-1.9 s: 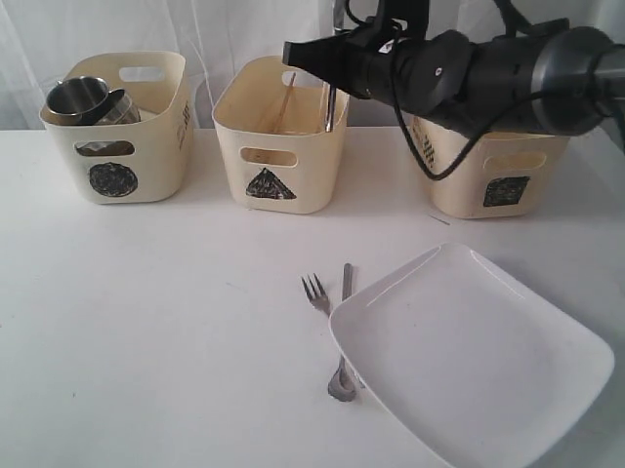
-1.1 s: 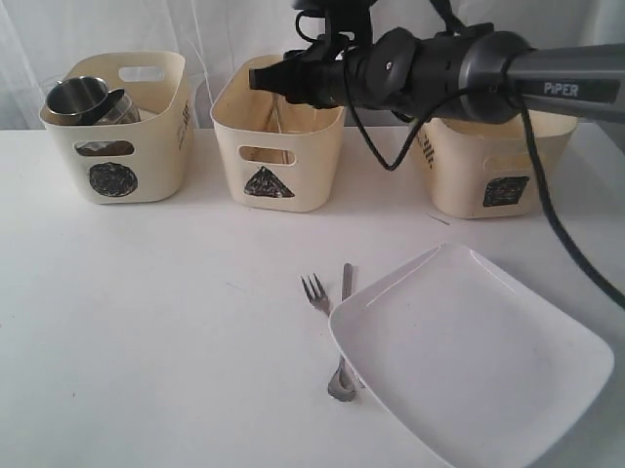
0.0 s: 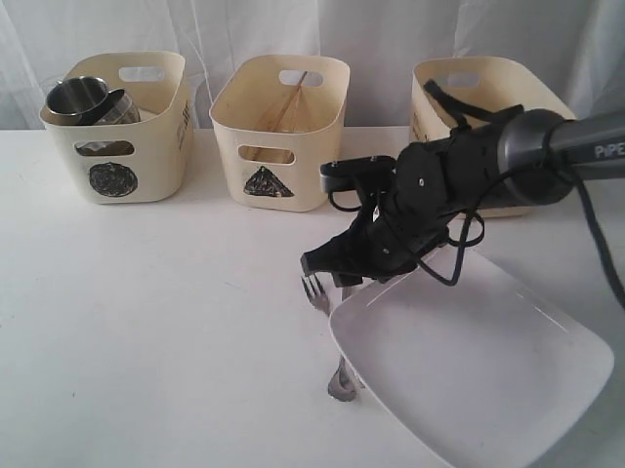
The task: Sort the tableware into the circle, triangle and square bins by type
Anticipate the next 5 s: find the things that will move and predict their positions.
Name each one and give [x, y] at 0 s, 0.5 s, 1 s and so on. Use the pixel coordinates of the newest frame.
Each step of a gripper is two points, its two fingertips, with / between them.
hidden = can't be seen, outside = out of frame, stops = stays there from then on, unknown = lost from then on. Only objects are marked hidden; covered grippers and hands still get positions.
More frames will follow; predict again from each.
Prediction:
metal spoon: [344, 339] [344, 339] [340, 342] [337, 343] [336, 344] [336, 344] [336, 344] [325, 343] [248, 265] [355, 126] [333, 76]
metal fork: [334, 327] [334, 327] [332, 327] [331, 328] [330, 329] [330, 329] [330, 329] [312, 320] [302, 316] stops
white square plate: [471, 355] [477, 361] [478, 360] [478, 358] [478, 357] [478, 357] [478, 357] [494, 353] stops
robot's right gripper: [331, 279]/[365, 272] [324, 285]/[357, 278] [317, 273]/[323, 272] [278, 261]/[278, 261] [284, 287]/[311, 275] [294, 293]/[327, 275] [298, 311]/[332, 291] [281, 305]/[284, 303] [224, 217]/[228, 217] [357, 78]/[361, 79] [346, 19]/[349, 21]

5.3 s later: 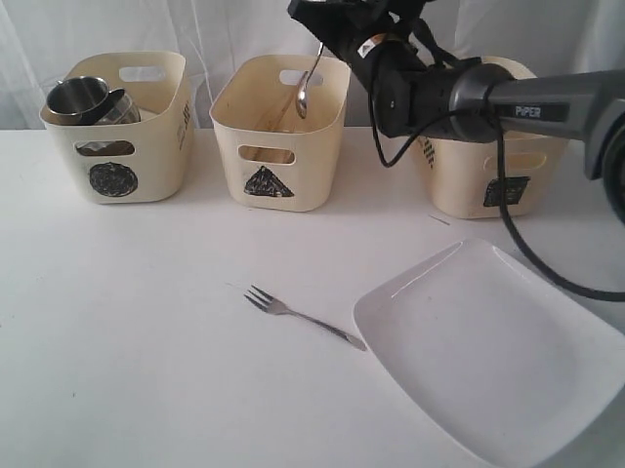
metal fork: [302, 316] [302, 316] [302, 316] [302, 316] [302, 316] [298, 318] [282, 329] [270, 328] [330, 171] [351, 68] [311, 61]
robot's right gripper: [328, 5]/[331, 6] [297, 51]/[315, 52] [314, 91]/[336, 80] [297, 314]/[311, 282] [296, 341]/[309, 309] [303, 345]/[315, 315] [300, 349]/[315, 320] [262, 344]/[266, 340] [361, 147]/[366, 148] [344, 65]/[349, 67] [300, 73]/[305, 74]

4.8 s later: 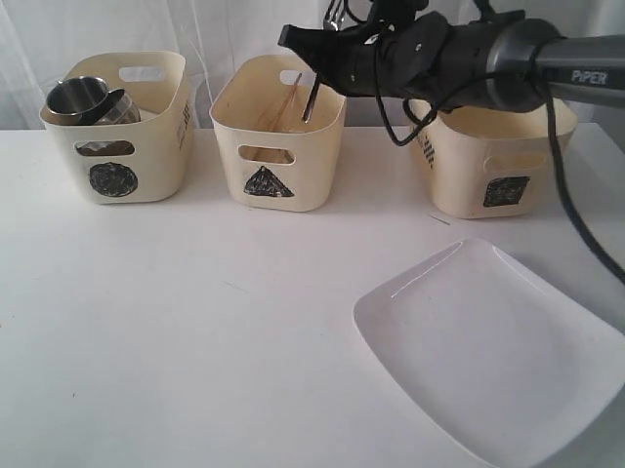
metal fork: [324, 53] [304, 65] hidden hidden hidden hidden hidden hidden hidden hidden hidden
white square plate: [491, 351] [491, 351] [491, 351] [491, 351] [491, 351] [491, 351] [463, 333] [429, 311] [422, 210] [546, 67] [536, 52]
robot's right gripper: [314, 68]/[318, 70] [292, 74]/[304, 79] [304, 72]/[317, 74] [388, 222]/[398, 217] [419, 415]/[449, 361] outside/[493, 433] [478, 464]/[485, 443] [430, 387]/[433, 383] [434, 273]/[439, 269] outside outside

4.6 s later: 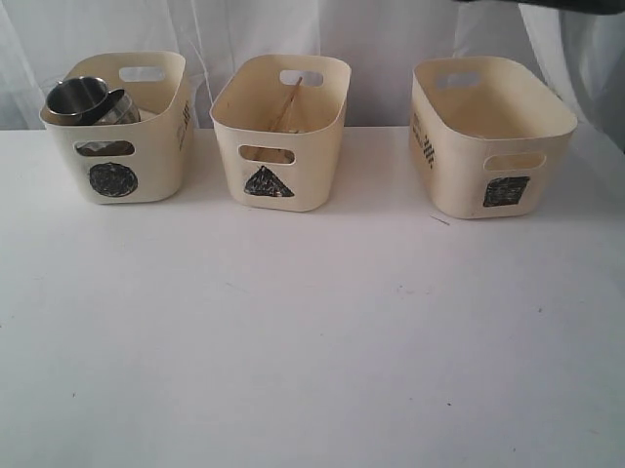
white square plate: [571, 39] [528, 56] [484, 73] [452, 96] [459, 119] stops
robot's right gripper: outside outside [440, 27]/[444, 26] [423, 53]/[429, 51] [519, 50]/[520, 49] outside outside outside outside stops

